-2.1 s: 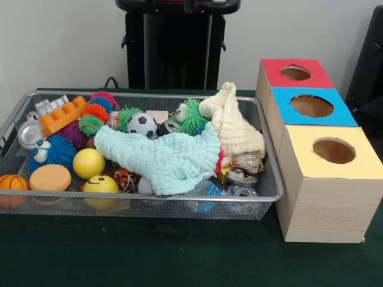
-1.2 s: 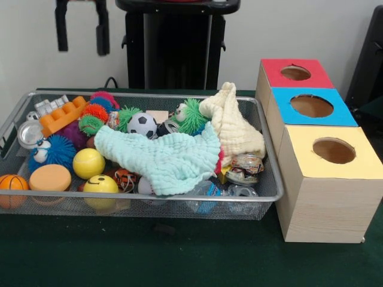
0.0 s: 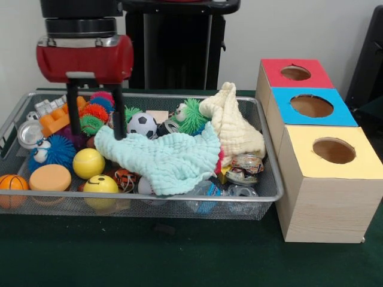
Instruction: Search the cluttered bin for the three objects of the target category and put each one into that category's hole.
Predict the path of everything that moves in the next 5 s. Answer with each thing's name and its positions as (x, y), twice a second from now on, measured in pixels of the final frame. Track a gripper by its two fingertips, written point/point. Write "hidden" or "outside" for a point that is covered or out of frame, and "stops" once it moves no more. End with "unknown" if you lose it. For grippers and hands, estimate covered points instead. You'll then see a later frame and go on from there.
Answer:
gripper: (105, 138)/(74, 136) (147, 151)/(116, 151) (148, 184)/(119, 183) (152, 186)/(123, 186) (148, 172)/(118, 171) (138, 180)/(109, 178) (131, 197)/(106, 194) (123, 193)/(98, 189) (103, 177)/(78, 171) (102, 178)/(78, 172) (124, 182)/(101, 176)

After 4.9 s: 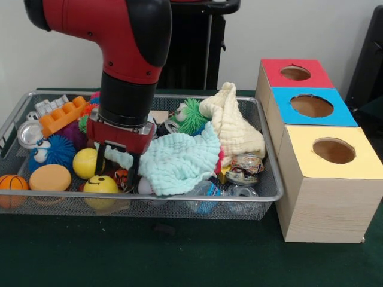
orange striped tiger plush toy: (124, 179) (124, 179) (124, 178) (125, 178) (124, 177) (108, 172) (82, 146) (82, 115) (111, 112) (130, 111) (138, 95)
yellow tennis ball: (89, 164) (88, 164) (88, 164) (88, 164) (86, 163) (73, 159) (53, 150) (83, 162) (92, 169) stops
yellow smiley ball: (101, 192) (101, 192) (101, 192) (101, 192) (101, 192) (93, 192) (85, 192) stops
blue spiky ball with eyes: (52, 155) (52, 155) (52, 155) (52, 155) (52, 155) (45, 154) (28, 156) (31, 158) stops
gripper: (121, 182)/(98, 176) (128, 177)/(106, 171) (129, 177)/(107, 170) (133, 179)/(112, 173) (136, 178)/(115, 172) (105, 174)/(105, 174) (75, 148)/(75, 148) (68, 113)/(68, 113) (106, 110)/(106, 110) (128, 110)/(128, 110) (135, 94)/(135, 94)

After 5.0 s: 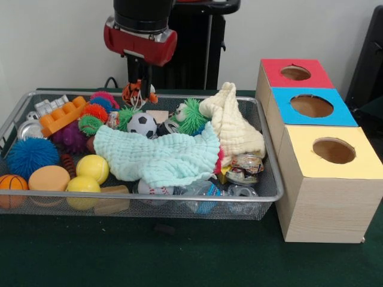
orange striped tiger plush toy: (138, 95) (143, 84) (153, 77) (165, 56) (179, 40) (187, 37) (205, 31) (219, 29) (238, 32) (259, 32) (274, 39)
gripper: (135, 94)/(135, 94) (140, 84)/(140, 84) (151, 75)/(151, 75) (167, 49)/(167, 49) (179, 35)/(179, 35) (187, 35)/(187, 35) (206, 29)/(206, 29) (223, 28)/(223, 28) (243, 31)/(243, 31) (268, 30)/(268, 30) (281, 38)/(281, 38)

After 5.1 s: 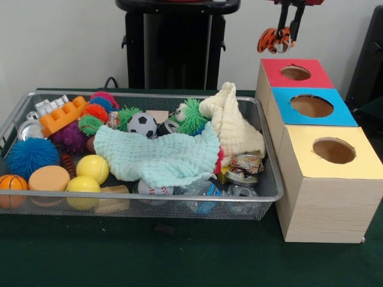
orange striped tiger plush toy: (275, 40) (286, 48) (298, 52) (302, 61) (299, 74) (290, 75) (279, 71) (280, 68) (286, 66) (292, 65) (297, 65)
gripper: (281, 39)/(281, 39) (294, 51)/(294, 51) (309, 51)/(309, 51) (311, 56)/(311, 56) (308, 74)/(308, 74) (298, 73)/(298, 73) (282, 70)/(282, 70) (286, 67)/(286, 67) (294, 63)/(294, 63) (299, 62)/(299, 62) (305, 62)/(305, 62)

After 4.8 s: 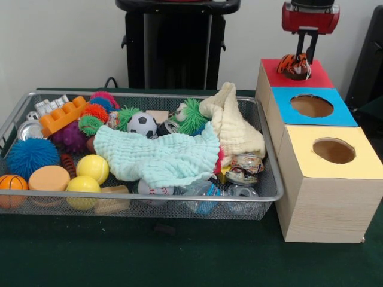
gripper: (301, 62)/(301, 62) (308, 62)/(308, 62) (308, 62)/(308, 62) (303, 65)/(296, 64) (308, 65)/(288, 64) (307, 65)/(287, 63) (314, 44)/(294, 42) (317, 19)/(297, 18) (309, 22)/(288, 21) (273, 29)/(250, 26) (215, 31)/(190, 26)

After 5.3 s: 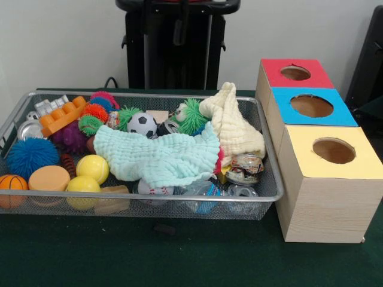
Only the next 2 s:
gripper: (155, 46)/(132, 39) (122, 64)/(98, 57) (112, 84)/(88, 76) (108, 86)/(82, 78) (111, 71)/(83, 64)

